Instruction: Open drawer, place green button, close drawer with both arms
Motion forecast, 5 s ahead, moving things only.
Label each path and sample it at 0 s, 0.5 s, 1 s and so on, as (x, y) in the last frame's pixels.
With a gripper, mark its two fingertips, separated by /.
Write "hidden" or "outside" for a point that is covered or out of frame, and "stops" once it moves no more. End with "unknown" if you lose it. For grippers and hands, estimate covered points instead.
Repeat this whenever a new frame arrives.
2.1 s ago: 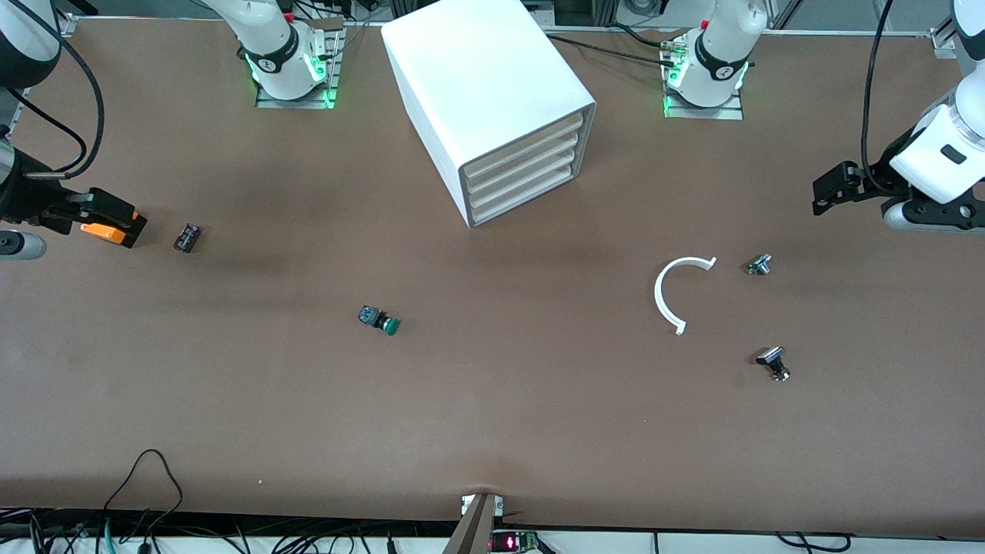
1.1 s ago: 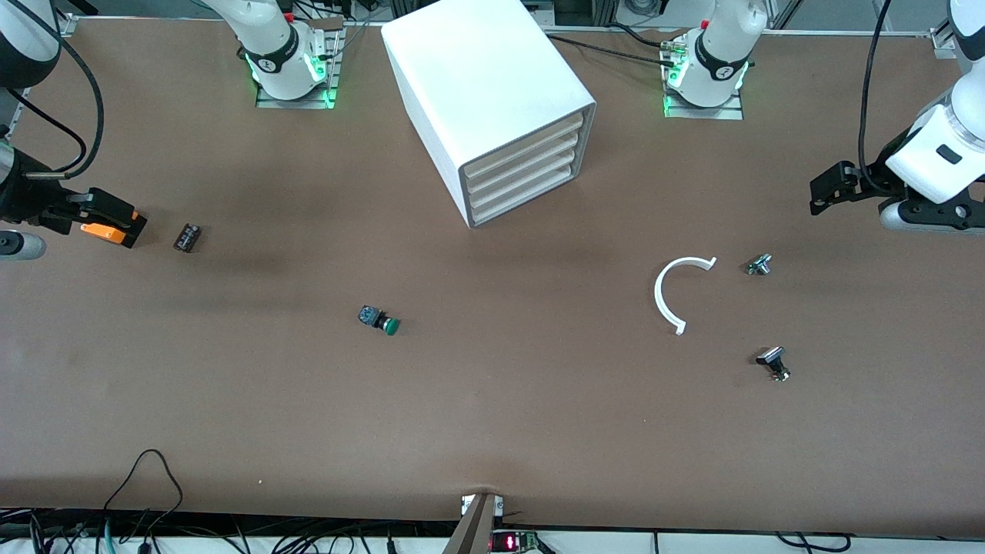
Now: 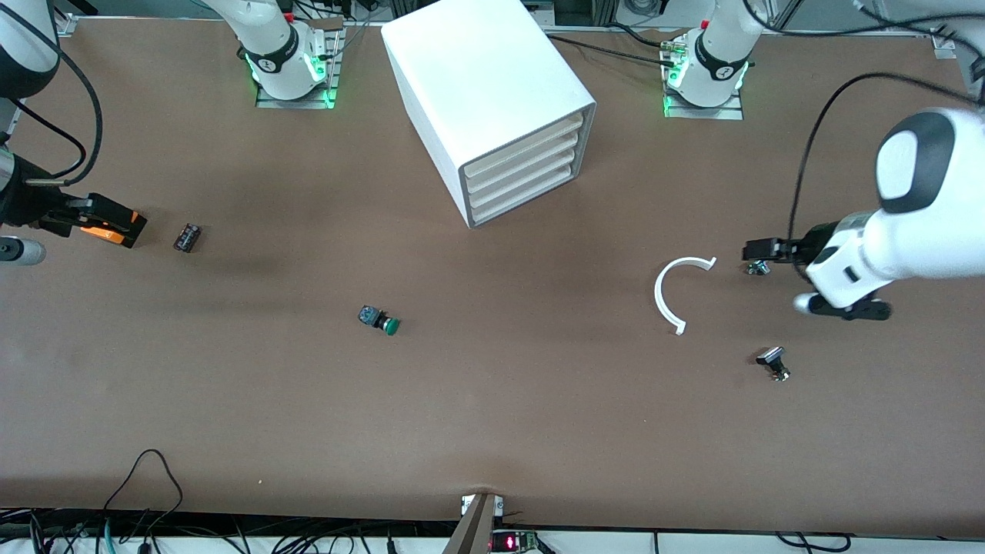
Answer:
white drawer: (494, 151) (494, 151) (494, 151) (494, 151) (494, 151) (497, 153) (505, 161) (541, 208) (548, 218) stops
robot's left gripper: (747, 254)/(795, 258) (639, 238)/(672, 244) (574, 211)/(598, 223) (533, 184)/(552, 200) (519, 172)/(533, 184) (521, 173)/(525, 177) (540, 203)/(543, 206) (576, 245)/(578, 248) (590, 263)/(605, 274) (606, 290)/(631, 310) (715, 293)/(751, 321)
robot's right gripper: (72, 231)/(132, 233) (105, 246)/(161, 247) (158, 265)/(211, 261) (222, 291)/(271, 277) (284, 320)/(319, 289) (339, 336)/(363, 300) (358, 340)/(380, 305) (358, 340)/(379, 305) (359, 339)/(380, 304) (373, 330)/(383, 312) (374, 336)/(383, 319)

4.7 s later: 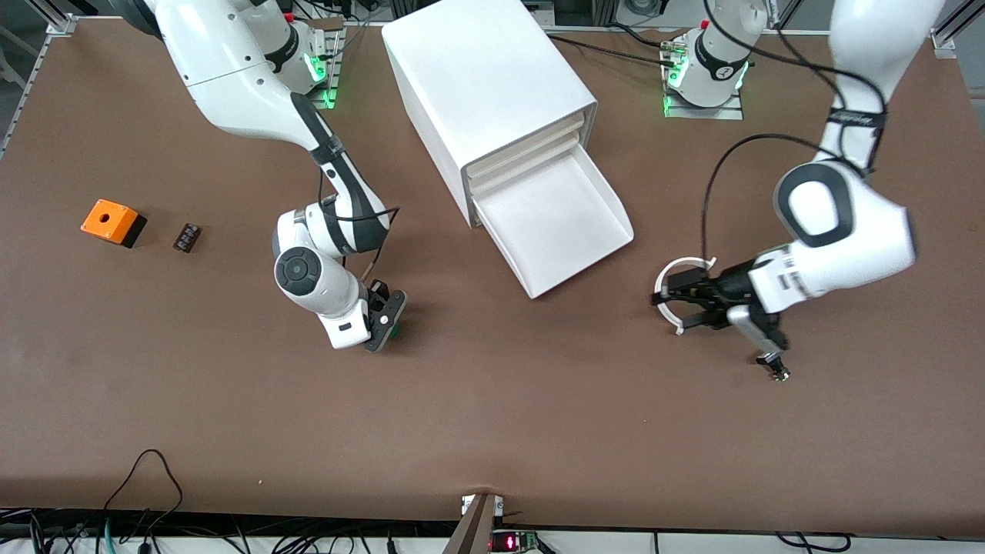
green push button: (380, 322) (385, 329) (438, 302) (486, 271) (523, 242) (548, 231) stops
robot's left gripper: (656, 303)/(684, 325) (763, 271)/(806, 304) (854, 213)/(917, 234) (833, 206)/(899, 219) stops
robot's right gripper: (374, 330)/(383, 314) (374, 341)/(384, 324) (427, 318)/(433, 299) (483, 281)/(482, 261) (532, 240)/(524, 223) (551, 241)/(542, 226) (558, 248)/(547, 222) (553, 255)/(552, 214) (493, 298)/(510, 253) (428, 315)/(472, 288) (373, 297)/(419, 291)

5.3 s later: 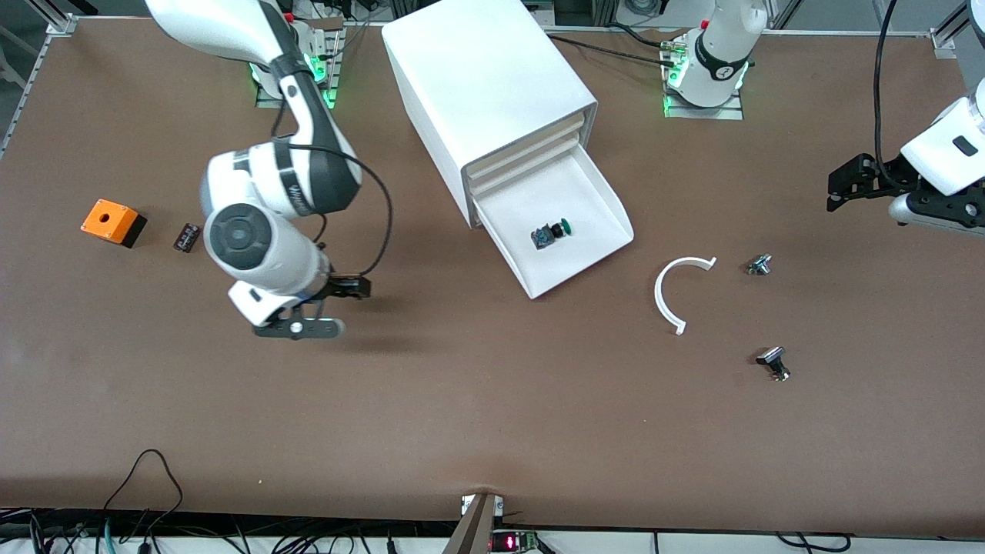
robot's left gripper: (830, 207)/(895, 220) (830, 207)/(895, 220) (830, 207)/(895, 220) (830, 207)/(895, 220) (830, 207)/(895, 220) (830, 208)/(895, 218) (828, 211)/(892, 220) (796, 245)/(853, 254) (740, 263)/(790, 269) (655, 288)/(699, 282) (590, 276)/(628, 263)
robot's right gripper: (306, 293)/(354, 295) (181, 283)/(231, 296) (117, 242)/(168, 255) (101, 231)/(159, 235) (91, 232)/(150, 233) (85, 230)/(144, 231) (88, 229)/(146, 230) (92, 232)/(150, 233) stops

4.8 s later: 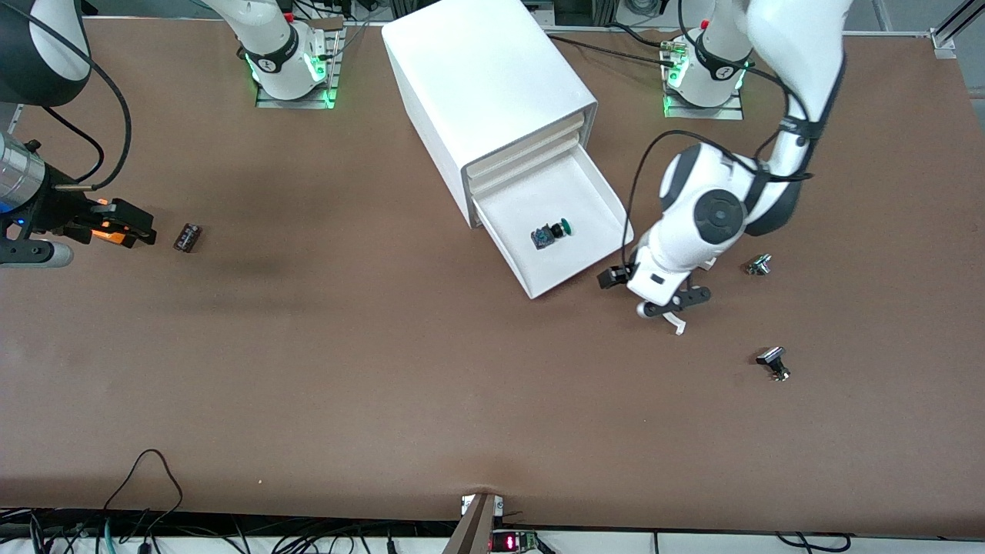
white drawer: (548, 218) (548, 218) (548, 218) (548, 218) (544, 215) (529, 197) (504, 165) (494, 151) stops
robot's left gripper: (606, 284)/(646, 273) (580, 271)/(616, 256) (577, 272)/(612, 257) (578, 286)/(613, 271) (577, 283)/(612, 269) (550, 254)/(587, 243) (522, 215)/(559, 210) (511, 197)/(549, 193) (549, 246)/(587, 235) (657, 284)/(701, 275) (774, 239)/(831, 237)

